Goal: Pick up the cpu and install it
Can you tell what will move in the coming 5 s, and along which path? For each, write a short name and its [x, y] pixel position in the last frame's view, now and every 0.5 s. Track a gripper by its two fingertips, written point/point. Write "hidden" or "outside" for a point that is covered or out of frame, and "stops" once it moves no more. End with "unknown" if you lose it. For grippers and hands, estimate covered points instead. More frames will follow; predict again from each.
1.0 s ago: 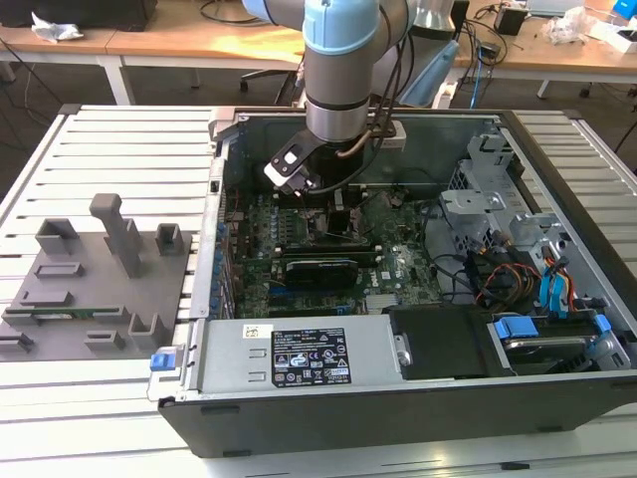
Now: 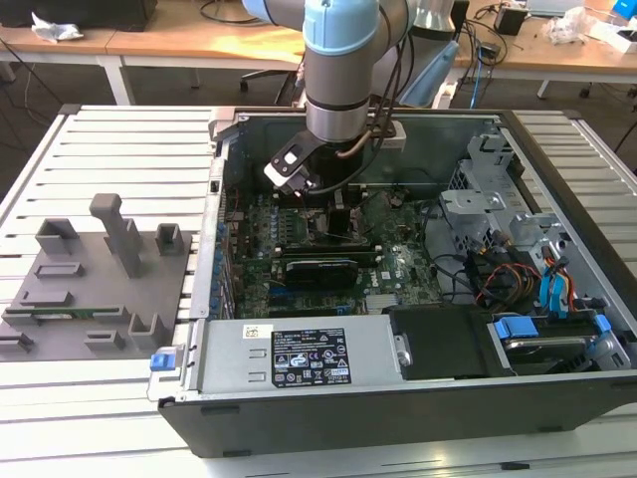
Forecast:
gripper: [334, 241]/[330, 215] [334, 238]/[330, 212] [335, 232]/[331, 206] [335, 230]/[331, 204] [336, 228]/[332, 202] [336, 227]/[332, 201] [335, 225]/[332, 205] [334, 217]/[333, 214] stops

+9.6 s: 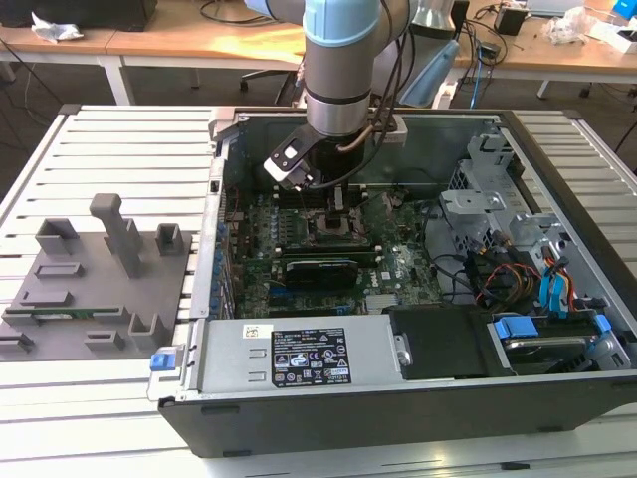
gripper: [332, 227]/[332, 227] [333, 224]/[333, 224] [333, 218]/[333, 218] [334, 212]/[334, 212] [335, 206]/[335, 206] [335, 203]/[335, 203] stops

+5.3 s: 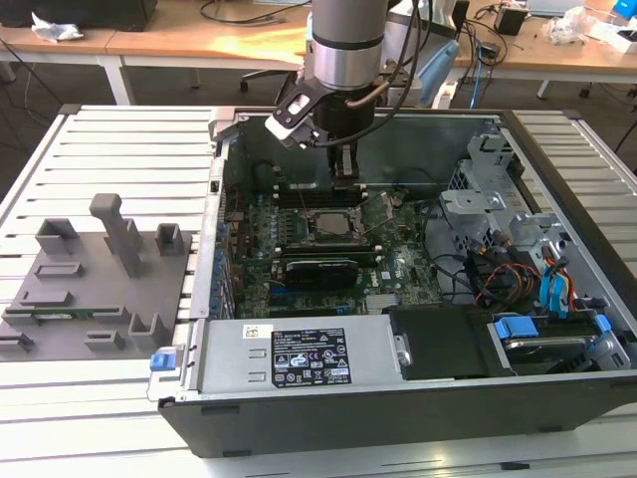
gripper: [338, 199]/[338, 199] [338, 199]/[338, 199] [348, 199]/[348, 198] [363, 199]/[363, 198] [380, 198]/[380, 198] [398, 198]/[398, 198] [405, 200]/[405, 200] [404, 205]/[404, 204] [401, 209]/[401, 209] stops

